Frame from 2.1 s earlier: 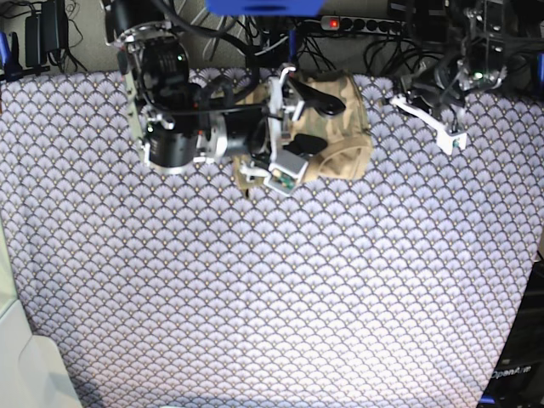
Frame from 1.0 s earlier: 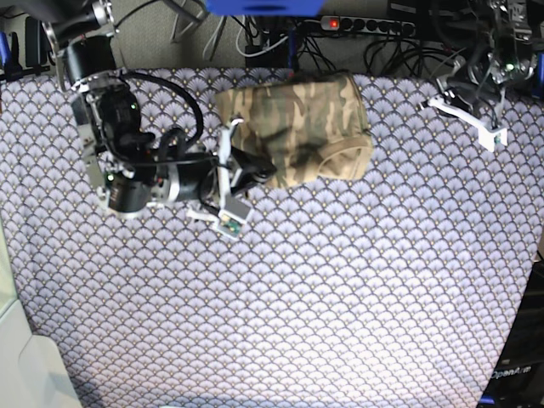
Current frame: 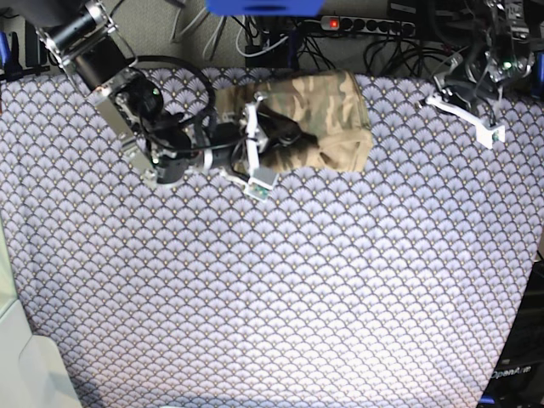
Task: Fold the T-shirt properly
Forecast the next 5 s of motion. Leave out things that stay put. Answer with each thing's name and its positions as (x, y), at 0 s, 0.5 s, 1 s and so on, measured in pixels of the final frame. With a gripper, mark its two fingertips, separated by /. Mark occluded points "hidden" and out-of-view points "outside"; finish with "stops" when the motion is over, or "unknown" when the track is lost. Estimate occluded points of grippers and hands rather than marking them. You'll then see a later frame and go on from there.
folded camouflage T-shirt: (295, 125) (295, 127) (295, 127) (295, 127) (295, 128) (295, 128) (271, 142) (257, 150) (256, 153) (256, 153) (251, 155)
robot's left gripper: (436, 109)/(436, 109) (435, 110)/(434, 110) (431, 107)/(430, 107) (430, 108)/(430, 108) (404, 107)/(403, 107) (369, 121)/(368, 121) (338, 151)/(338, 151) (297, 228)/(297, 228) (366, 191)/(366, 191) (331, 130)/(330, 130) (272, 182)/(272, 182)
robot's right gripper: (296, 130)/(295, 132) (314, 148)/(314, 149) (306, 155)/(306, 156) (308, 149)/(307, 150) (282, 171)/(281, 172) (157, 188)/(156, 189) (150, 150)/(149, 151) (141, 130)/(140, 131) (128, 188)/(127, 189) (178, 175)/(177, 177) (205, 128)/(204, 129)

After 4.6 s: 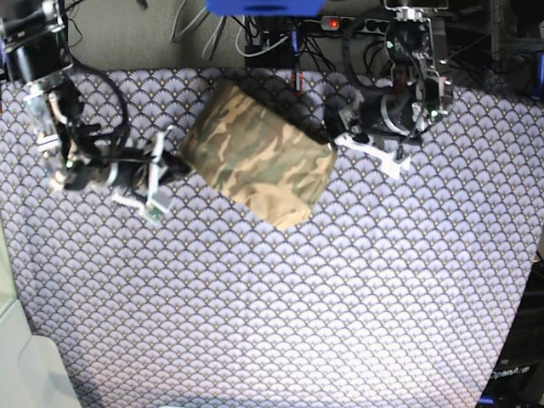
folded camouflage T-shirt: (256, 153) (249, 156) (243, 158) (241, 159) (241, 159) (241, 159) (242, 157) stops
robot's left gripper: (328, 136)/(328, 136) (267, 190)/(267, 190) (328, 187)/(328, 187) (405, 148)/(405, 148) stops
robot's right gripper: (191, 167)/(190, 168) (207, 121)/(206, 122) (158, 141)/(156, 142) (215, 135)/(214, 137) (219, 126)/(218, 127) (262, 138)/(261, 139) (277, 116)/(276, 117) (282, 173)/(281, 174) (287, 170)/(286, 171) (293, 204)/(293, 205) (260, 225)/(259, 225)

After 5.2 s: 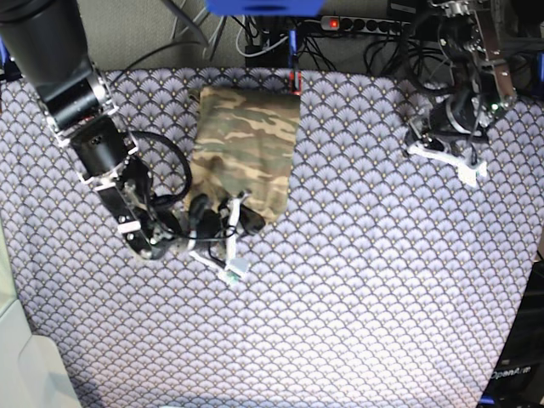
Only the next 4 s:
robot's left gripper: (409, 152)/(408, 152) (419, 147)/(419, 147) (420, 93)/(420, 93) (404, 46)/(403, 46) (383, 15)/(383, 15) outside (349, 36)/(349, 36) (351, 34)/(351, 34) (364, 43)/(363, 43)
robot's right gripper: (259, 220)/(259, 221) (226, 199)/(225, 201) (133, 121)/(132, 122) (100, 36)/(99, 37) outside outside (156, 2)/(155, 2) (159, 10)/(158, 10) (154, 14)/(152, 14)

